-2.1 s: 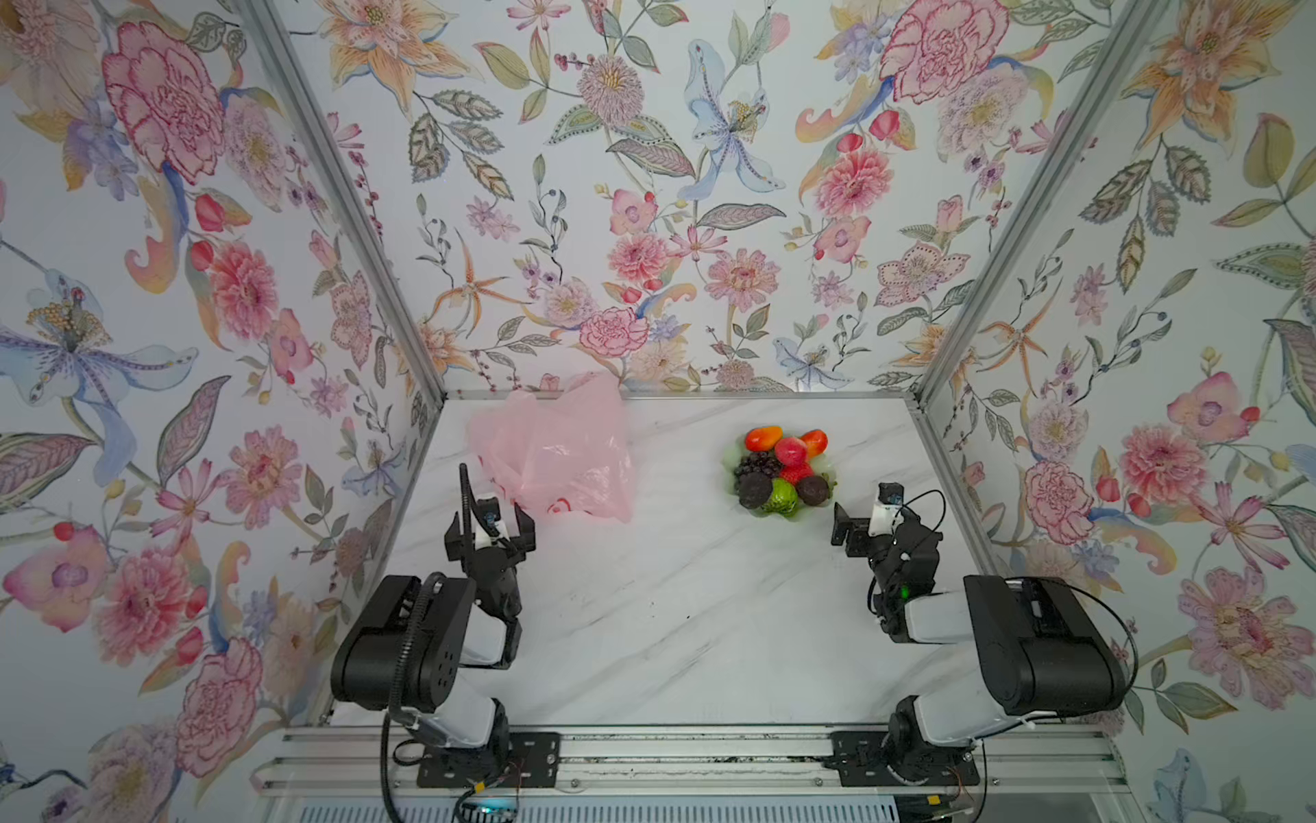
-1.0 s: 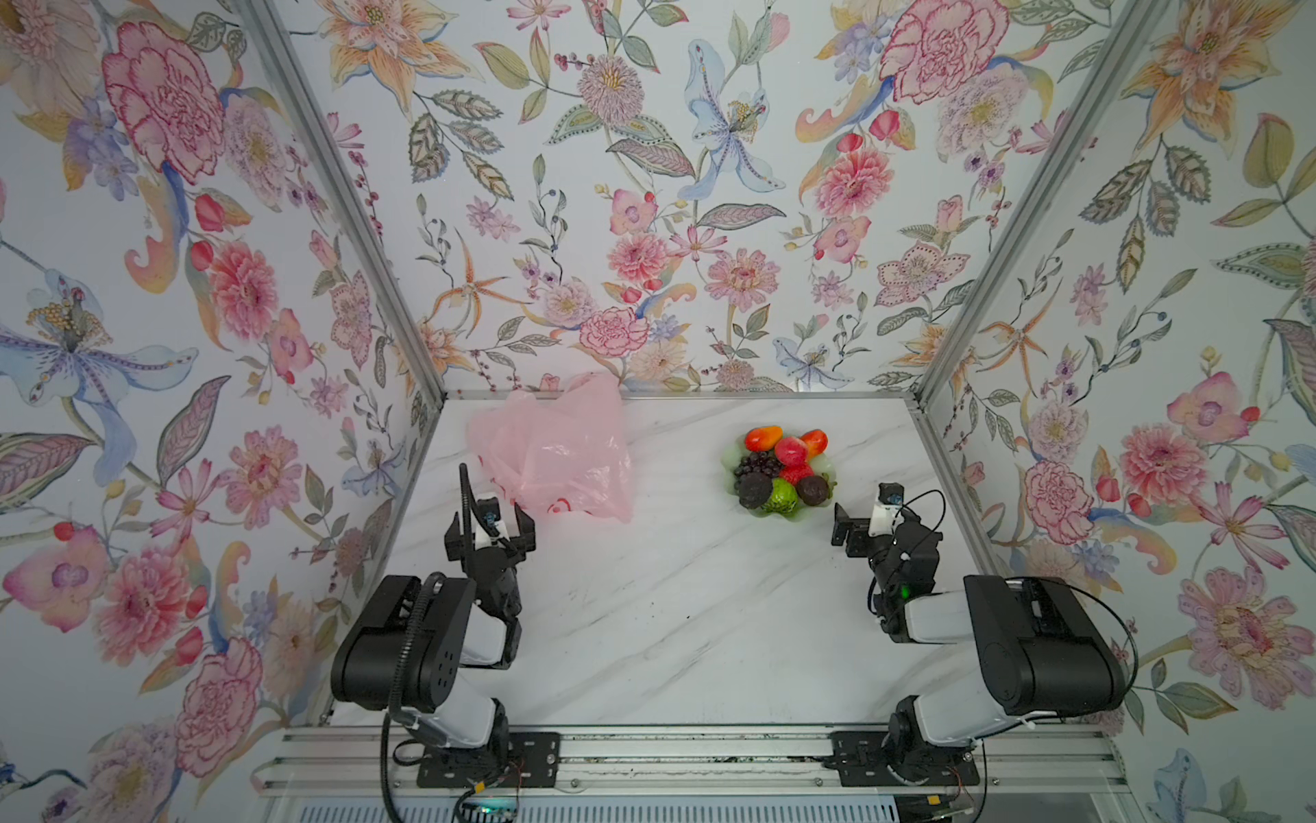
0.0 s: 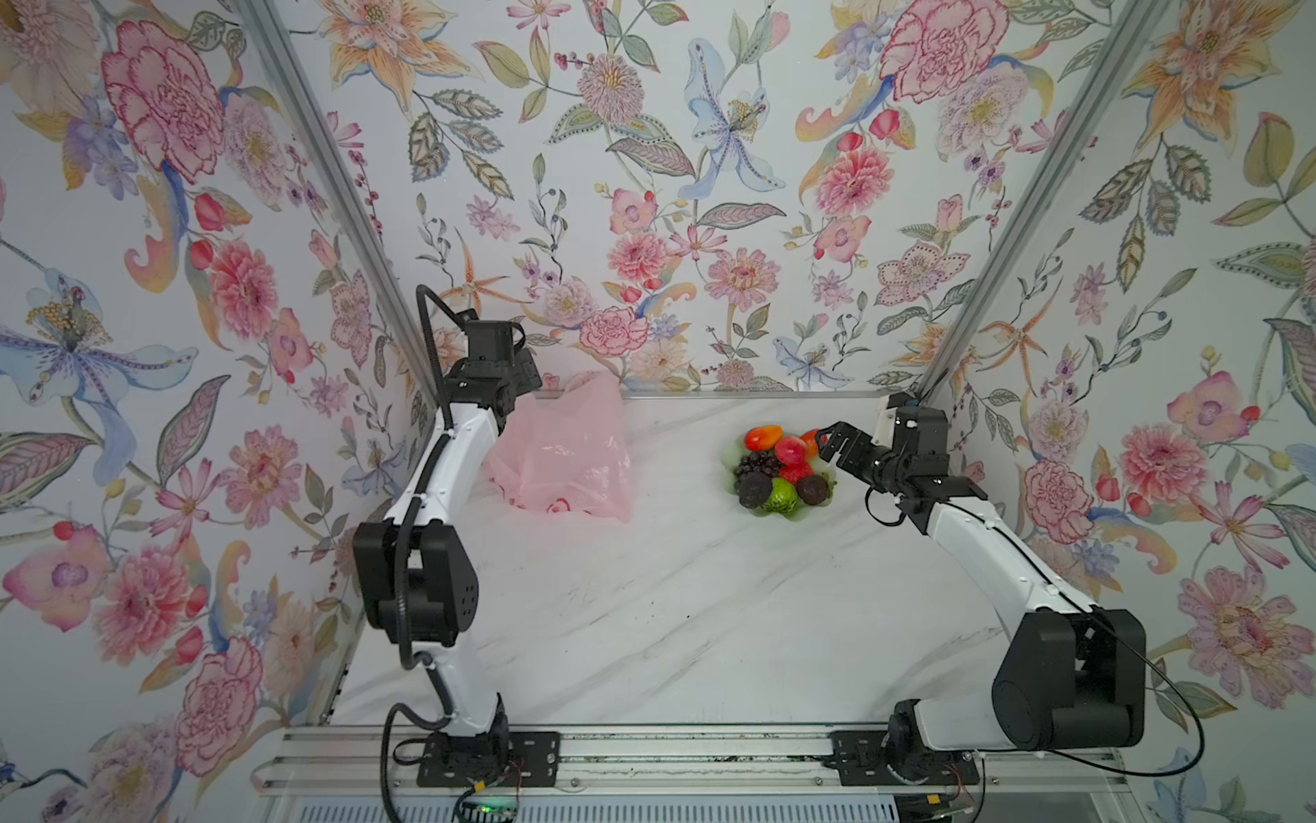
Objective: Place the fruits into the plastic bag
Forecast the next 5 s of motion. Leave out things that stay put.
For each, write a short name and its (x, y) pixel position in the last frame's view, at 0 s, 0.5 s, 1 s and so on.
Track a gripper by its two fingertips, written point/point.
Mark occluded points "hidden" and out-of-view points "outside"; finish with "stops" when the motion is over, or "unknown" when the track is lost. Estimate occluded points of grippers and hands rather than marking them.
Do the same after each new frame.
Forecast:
pink plastic bag: (557, 451) (574, 461) (617, 486) (677, 572) (668, 586) (663, 588) (655, 602) (664, 595) stops
robot's left gripper: (467, 384)/(518, 365) (515, 462)/(533, 456) (585, 477)/(586, 477) (625, 571)/(634, 571) (549, 558)/(596, 547) (534, 545)/(582, 529) (548, 538)/(592, 521) (556, 536)/(597, 521) (546, 507)/(588, 489) (540, 524)/(583, 504) (540, 526)/(584, 508)
robot's right gripper: (818, 435)/(857, 457) (812, 420)/(850, 442) (799, 424)/(836, 446) (777, 453)/(825, 471) (706, 472)/(756, 483) (680, 473)/(725, 482) (659, 514)/(706, 516) (677, 483)/(716, 490) (699, 435)/(701, 435) (696, 479)/(729, 482) (690, 515)/(725, 517)

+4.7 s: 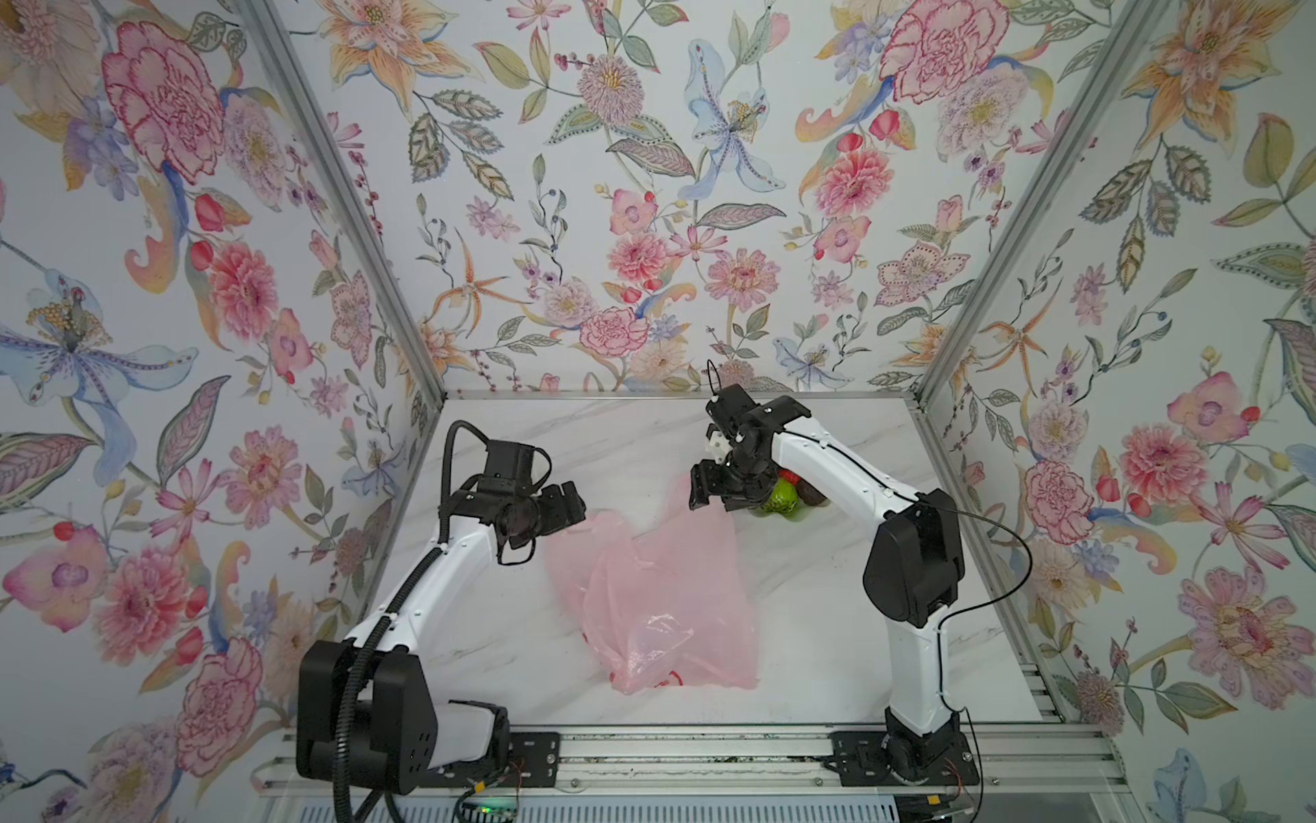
pink plastic bag: (664, 593) (664, 593) (660, 593) (653, 553) (656, 503) (663, 496) (665, 509) (664, 521) stops
robot's left gripper: (540, 525)/(584, 506) (540, 530)/(584, 512) (542, 539)/(585, 521) (539, 538)/(583, 519) (518, 468)/(563, 447) (555, 521)/(578, 485) (577, 443)/(582, 399) (580, 446)/(593, 401) (551, 460)/(571, 416) (557, 485)/(575, 441) (568, 476)/(577, 449)
robot's right gripper: (691, 506)/(725, 508) (698, 510)/(736, 509) (679, 515)/(715, 517) (678, 479)/(679, 479) (686, 440)/(688, 439) (686, 535)/(687, 534) (677, 545)/(678, 543) (662, 559)/(663, 558) (668, 559)/(669, 557) (665, 569)/(666, 568) (657, 591)/(658, 589)

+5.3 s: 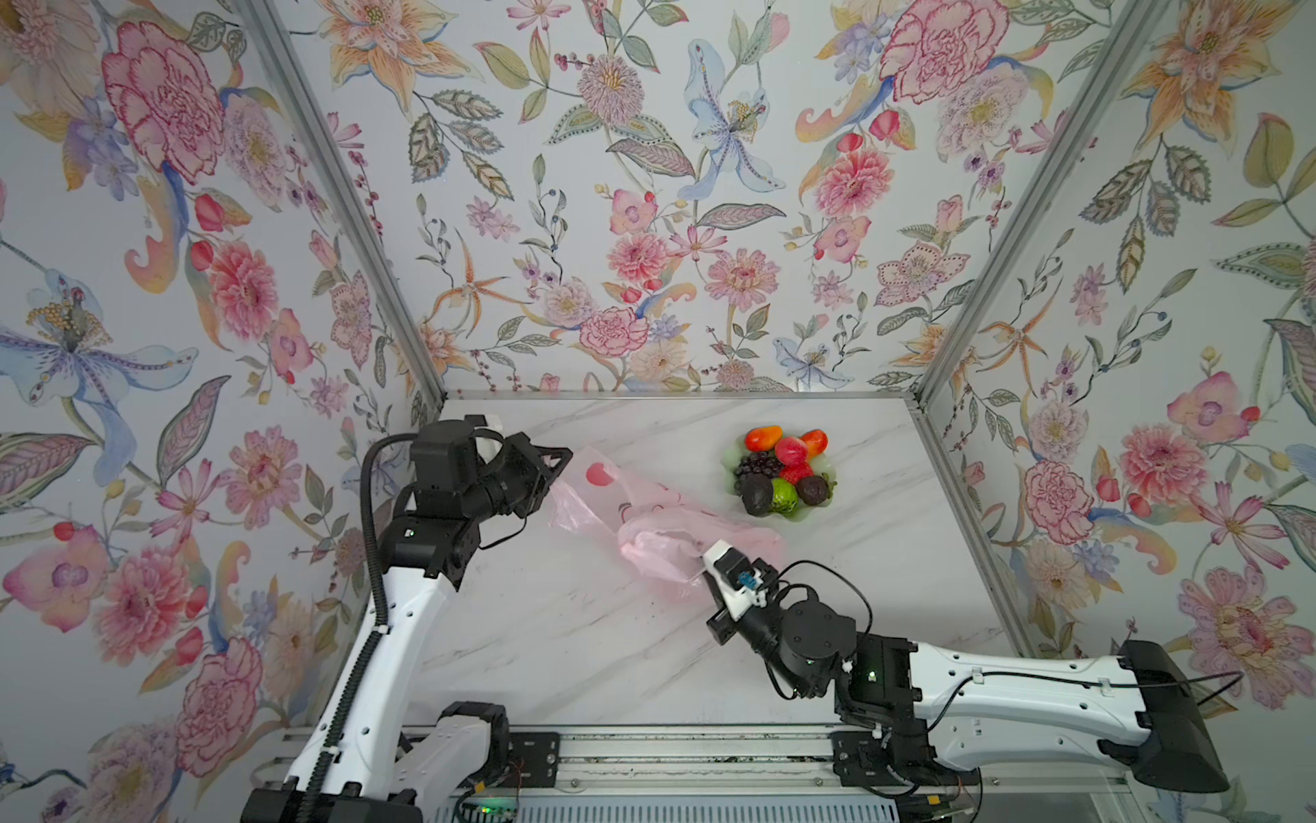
pink plastic bag: (658, 525) (631, 517) (605, 510) (606, 505) (608, 502) (618, 431) (603, 358) (621, 402) (619, 455) (607, 478) (583, 462)
robot's left gripper: (570, 453)/(571, 452) (607, 391)/(607, 391) (622, 434)/(622, 434) (625, 437)/(625, 436) (622, 448)/(623, 447) (550, 474)/(551, 474) (530, 251)/(532, 251) (550, 537)/(551, 537) (547, 444)/(548, 444) (512, 435)/(514, 435) (538, 544)/(540, 543)
robot's right gripper: (693, 556)/(694, 554) (759, 530)/(810, 521) (741, 537)/(788, 544) (698, 527)/(739, 531) (709, 497)/(710, 497) (734, 442)/(736, 442) (604, 279)/(606, 278) (703, 539)/(705, 538) (691, 395)/(693, 395) (641, 380)/(642, 380) (679, 459)/(680, 459)

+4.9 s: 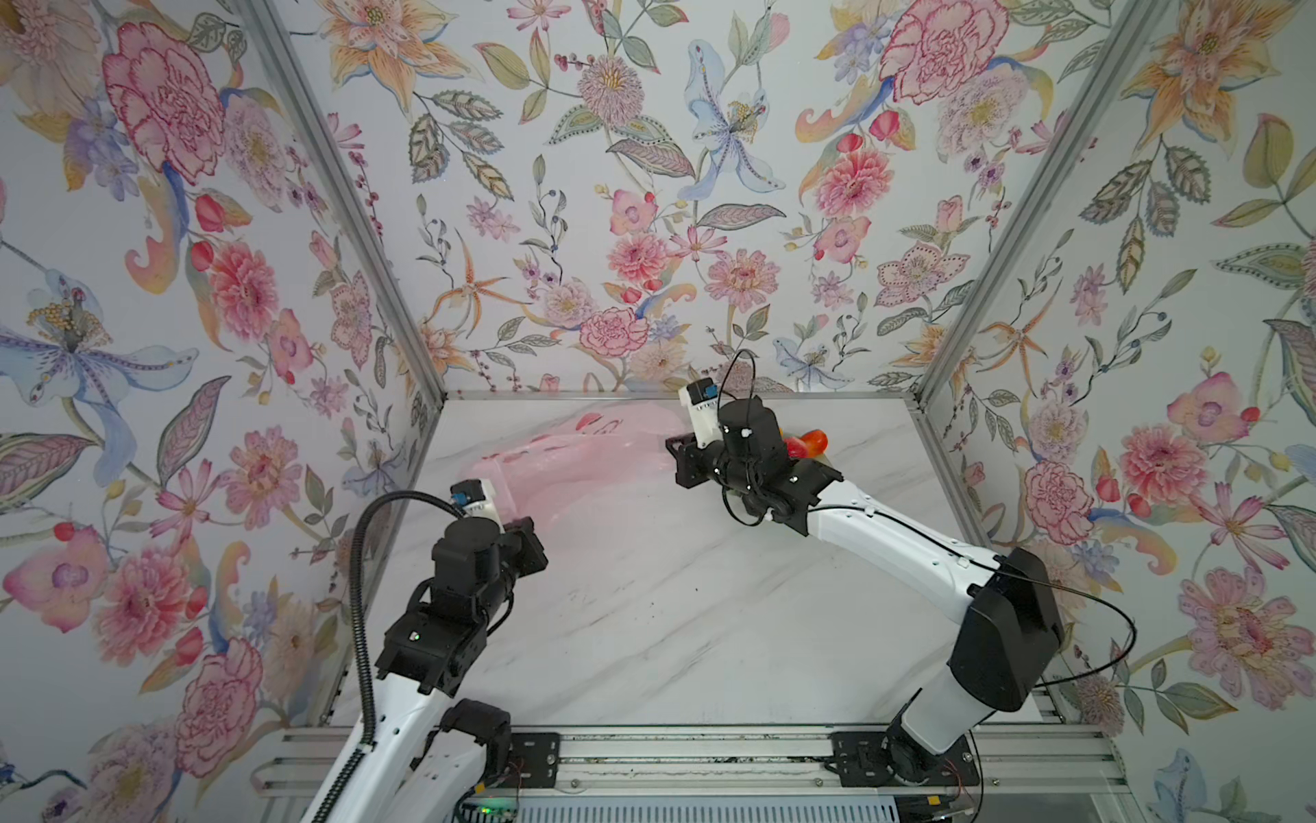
green fruit plate: (779, 475) (779, 475) (779, 475) (779, 475) (779, 475) (779, 475) (777, 478) (768, 494) (759, 510) (720, 541) (687, 563)
orange mango: hidden hidden (763, 438) (763, 438) (763, 438) (763, 438) (761, 441) (749, 455) (738, 469) (694, 501) (654, 526)
small red-orange fruit: (812, 442) (812, 442) hidden (812, 442) (812, 442) (812, 442) (810, 445) (798, 456) (786, 467) (743, 491) (703, 509)
pink-red peach: (790, 451) hidden (790, 451) (790, 451) (790, 451) (790, 451) (787, 453) (776, 466) (765, 479) (726, 508) (690, 528)
red fruit: hidden hidden (794, 471) (794, 471) (794, 471) (794, 471) (792, 474) (782, 486) (773, 498) (737, 526) (704, 546)
bright green fruit: hidden (781, 496) (781, 496) (781, 496) (781, 496) (781, 496) (780, 499) (771, 513) (763, 527) (731, 558) (702, 579)
dark grape bunch: hidden hidden (757, 467) (757, 467) (757, 467) (757, 467) (755, 470) (744, 485) (734, 500) (698, 535) (665, 561)
dark avocado: (755, 494) (755, 494) (755, 494) (755, 494) (755, 494) (755, 494) (753, 497) (746, 514) (738, 531) (710, 569) (684, 597)
round dark brown fruit: hidden hidden (814, 490) (814, 490) (814, 490) (813, 490) (811, 492) (803, 503) (796, 514) (764, 540) (733, 557)
robot's left gripper: (529, 519)/(530, 519) (563, 522)/(564, 522) (596, 501)/(597, 501) (612, 500)/(613, 499) stops
robot's right gripper: (666, 441)/(668, 441) (685, 415)/(709, 414) (751, 431)/(793, 447) (810, 547)/(834, 573) (799, 525)/(810, 543) (794, 520)/(800, 530) (794, 516)/(795, 517) (790, 517)/(791, 518) (782, 547)/(783, 548) (758, 587)/(759, 588) (713, 600)/(714, 601)

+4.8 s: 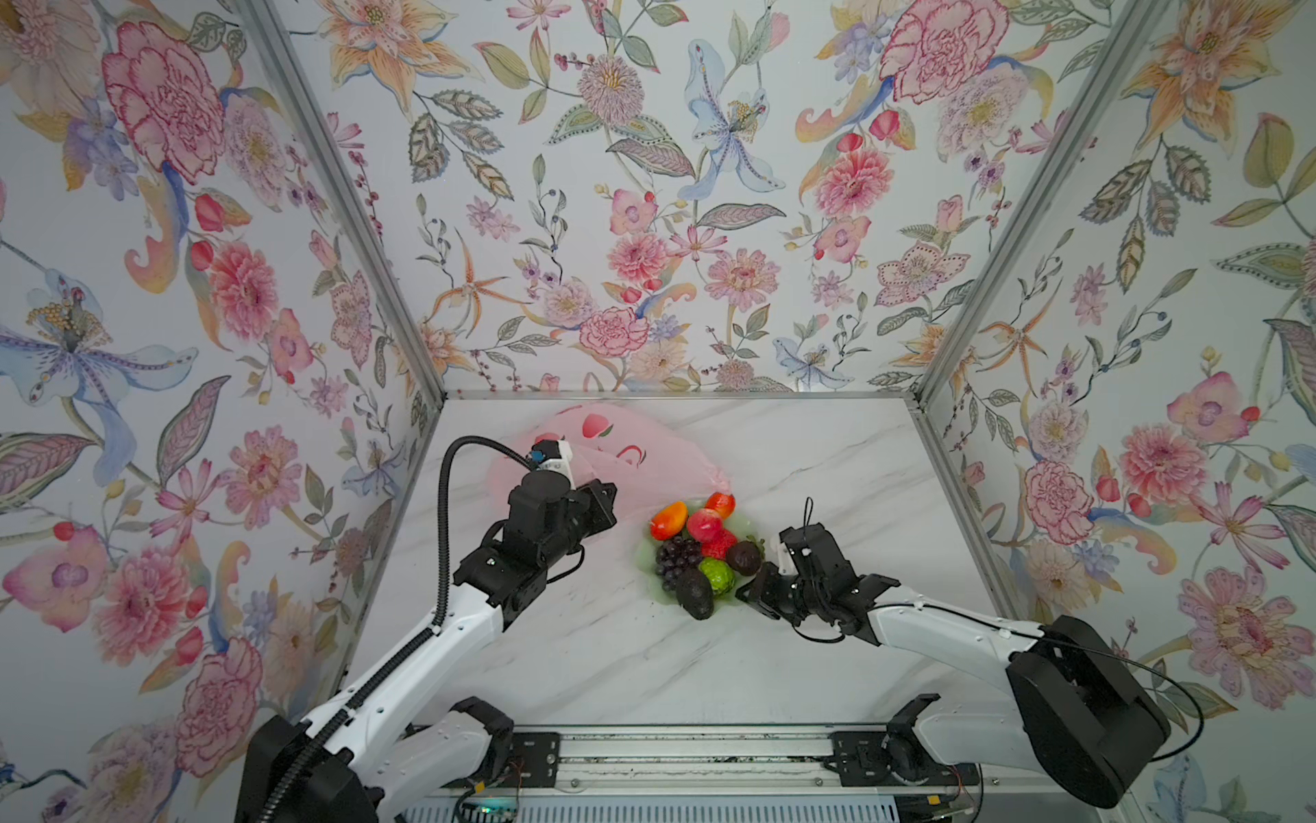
green fruit plate: (697, 560) (671, 567) (662, 570) stops
orange mango: (668, 521) (633, 534) (621, 539) stops
small red-orange fruit: (718, 506) (682, 514) (670, 516) stops
pink-red peach: (703, 525) (671, 534) (660, 537) stops
red fruit: (716, 543) (686, 549) (677, 551) stops
bright green fruit: (711, 576) (687, 584) stops
dark grape bunch: (677, 556) (647, 569) (637, 574) stops
dark avocado: (693, 593) (670, 603) stops
round dark brown fruit: (744, 556) (715, 560) (705, 562) (705, 562) (705, 562) (703, 560) (703, 553) (701, 529) (626, 498) (607, 484) (597, 458)
robot's left gripper: (615, 488)/(616, 488) (612, 495)/(613, 494) (604, 492)/(605, 491) (596, 497)/(597, 497) (593, 501)/(594, 501) (586, 499)/(587, 498) (587, 499)/(588, 499) (589, 498)/(590, 498) (594, 497)/(595, 497) (598, 474)/(599, 473) (601, 463)/(602, 463)
robot's right gripper: (737, 595)/(738, 596) (699, 598)/(710, 604) (714, 558)/(742, 567) (684, 561)/(727, 559) (683, 565)/(721, 562) (684, 564)/(716, 562) (692, 555)/(719, 553) (695, 529)/(718, 535) (617, 489)/(636, 497) (591, 497)/(611, 504) (602, 428)/(633, 451)

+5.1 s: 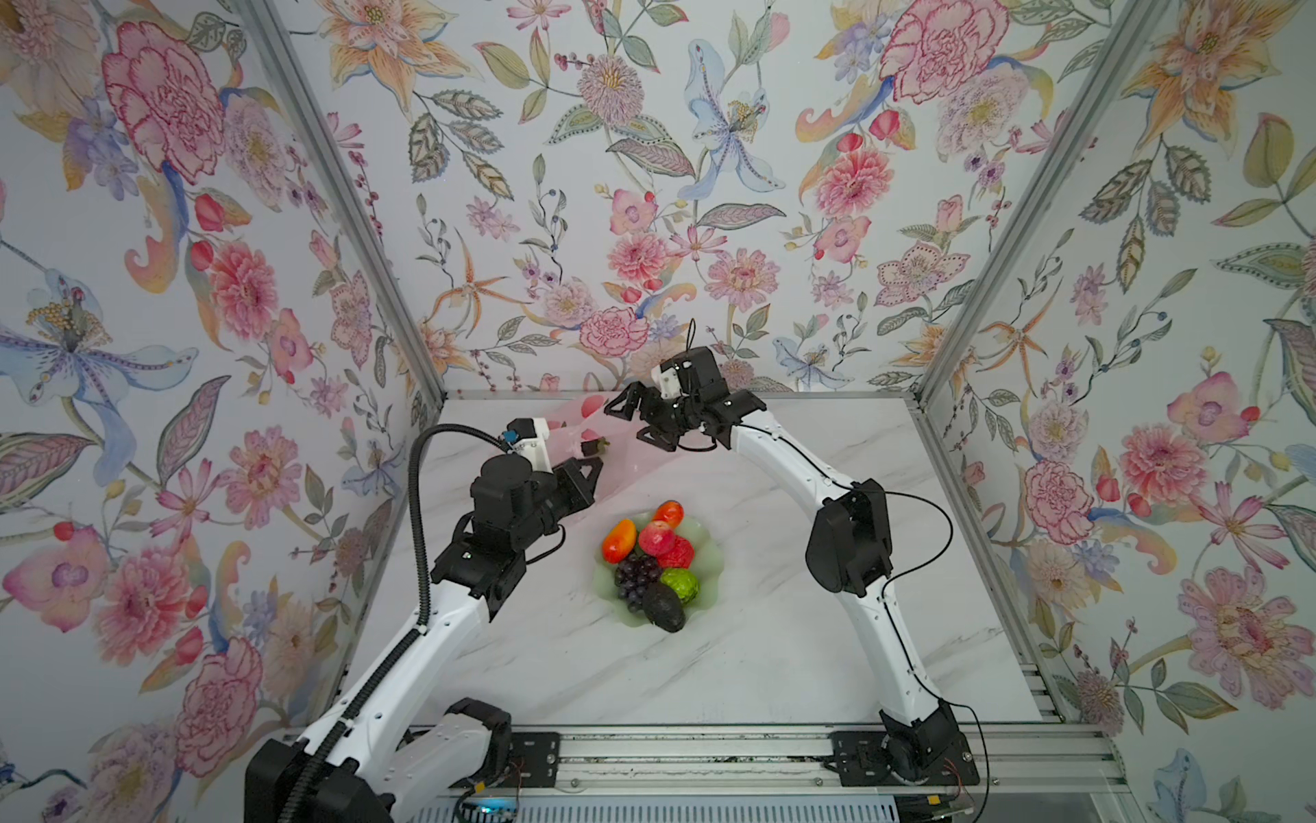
robot's right gripper: (604, 411)/(635, 436) (583, 462)/(624, 479) (723, 482)/(776, 495) (767, 486)/(817, 500) (715, 505)/(763, 515) (640, 512)/(684, 514) (638, 530)/(685, 527) (641, 539)/(681, 536) (640, 539)/(676, 536) (642, 543)/(671, 541) (655, 542)/(684, 544)

